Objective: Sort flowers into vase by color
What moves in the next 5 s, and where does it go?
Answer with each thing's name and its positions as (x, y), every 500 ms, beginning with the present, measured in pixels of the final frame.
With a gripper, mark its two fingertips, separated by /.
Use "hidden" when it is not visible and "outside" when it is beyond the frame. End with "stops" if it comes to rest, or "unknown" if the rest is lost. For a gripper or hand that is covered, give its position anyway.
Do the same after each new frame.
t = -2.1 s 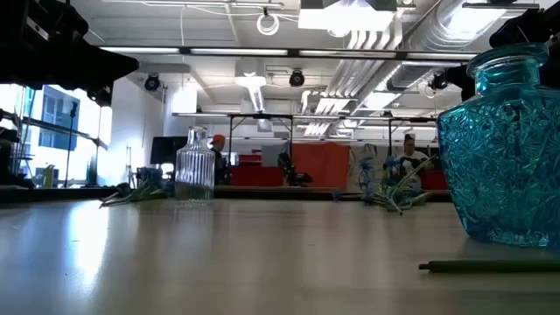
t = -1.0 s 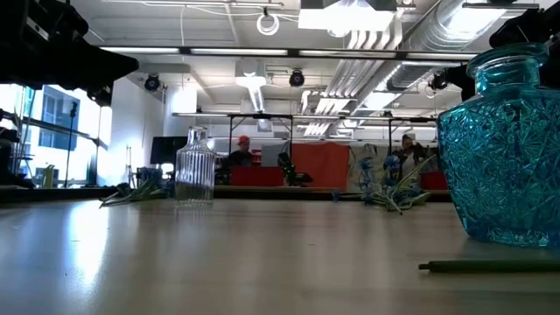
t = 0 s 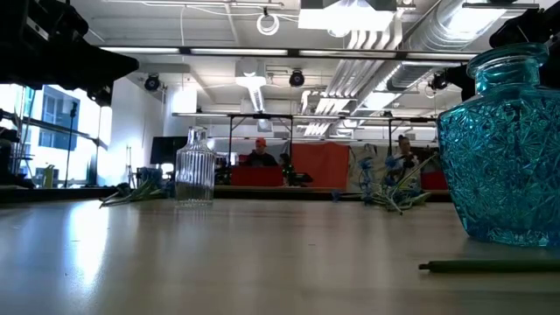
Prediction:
sparse blue flower bunch: (385, 181) (385, 181) (385, 181) (385, 181) (385, 181) (385, 181) (358, 148) (312, 94) (266, 39) (234, 37) (207, 51)
robot's right gripper: (444, 77)/(444, 77) (444, 77)/(444, 77) (445, 18)/(445, 18) (391, 62)/(391, 62) (376, 164)/(385, 168) (371, 198)/(397, 205) (377, 204)/(393, 207) (283, 95)/(283, 95) (254, 35)/(254, 35) (214, 49)/(214, 49) (206, 73)/(206, 73)

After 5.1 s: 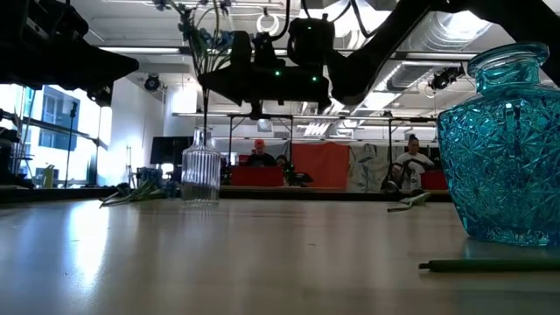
sparse blue flower bunch: (201, 54) (205, 68) (204, 78) (202, 86) stops
robot's left gripper: (139, 67)/(139, 67) (139, 67)/(139, 67) (139, 67)/(139, 67) (139, 66)/(139, 66) (146, 46)/(146, 46) outside (153, 41)/(153, 41) (151, 113)/(151, 113) (134, 164)/(134, 164) (136, 180)/(136, 180) (127, 183)/(141, 182)
robot's right gripper: (203, 78)/(203, 78) (203, 65)/(207, 77) (225, 70)/(232, 87) (278, 45)/(283, 63) (291, 32)/(297, 55) (290, 35)/(297, 56) (290, 37)/(297, 56) (293, 41)/(300, 61) (294, 41)/(300, 61) (294, 49)/(302, 65) (295, 51)/(304, 67)

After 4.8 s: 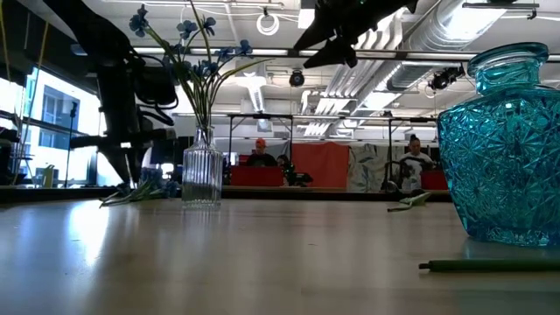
dense leafy blue flower bunch: (144, 187) (144, 187) (152, 180) (160, 158) (175, 71) (167, 58) (166, 51) (169, 58) (171, 45) (165, 13) hidden
single flower with thin stem: (115, 193) (115, 193) (102, 194) (90, 194) (83, 195) stops
robot's left gripper: (126, 181)/(133, 180) (132, 190)/(149, 189) (123, 203)/(141, 203) (144, 169)/(145, 169) (183, 70)/(183, 70) (185, 73)/(185, 73) (189, 60)/(189, 60) (196, 67)/(196, 67) (194, 51)/(194, 51) (168, 2)/(168, 2) outside
robot's right gripper: (295, 51)/(304, 67) (295, 51)/(304, 67) (295, 52)/(305, 68) (295, 53)/(306, 69) (290, 44)/(301, 61) (289, 41)/(299, 58) (288, 38)/(299, 56) (288, 39)/(299, 57) (289, 40)/(300, 58) (280, 9)/(289, 31) (280, 9)/(288, 29)

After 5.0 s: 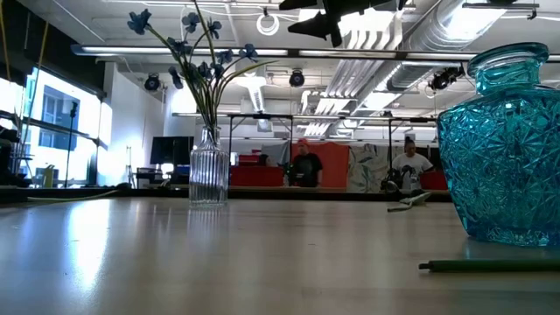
dense leafy blue flower bunch: hidden (149, 3) (165, 8) (181, 13) (197, 20) (204, 30) (211, 41) (218, 60) (222, 74) (223, 78) (224, 83)
robot's left gripper: outside outside outside outside (208, 12)/(208, 12) (212, 18)/(212, 18) (220, 33)/(220, 33) (227, 64)/(227, 64) (232, 99)/(232, 99) (231, 113)/(231, 113) (229, 108)/(234, 101)
robot's right gripper: (280, 9)/(288, 29) (280, 8)/(287, 29) outside/(281, 17) outside/(275, 1) stops

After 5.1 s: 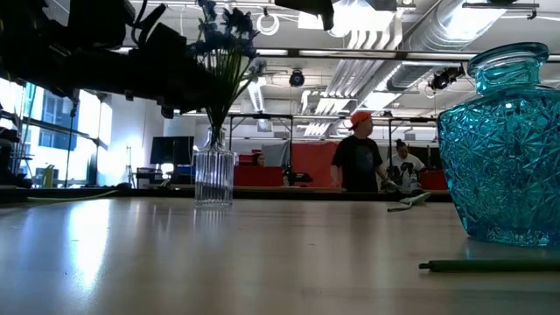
thick green flower stem: (492, 266) (492, 266) (492, 266) (492, 266) (492, 266) (492, 266) (492, 266) (485, 260) (478, 253) (470, 245) (470, 245)
robot's left gripper: (228, 99)/(234, 90) (206, 99)/(211, 86) (176, 89)/(173, 66) (151, 42)/outside (145, 38)/outside (144, 39)/outside (147, 42)/outside (147, 46)/(135, 1) (147, 46)/(134, 1) (145, 33)/outside outside
robot's right gripper: outside/(275, 1) outside outside outside outside outside outside outside outside outside outside

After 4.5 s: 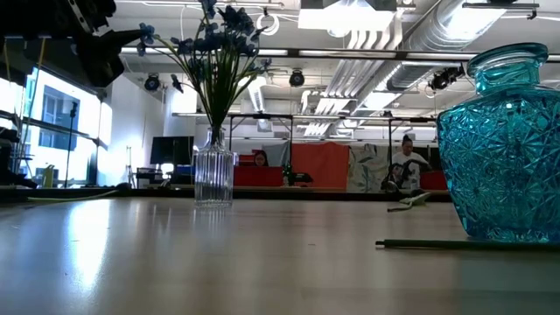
robot's left gripper: (145, 33)/outside outside outside outside outside outside outside outside outside outside outside

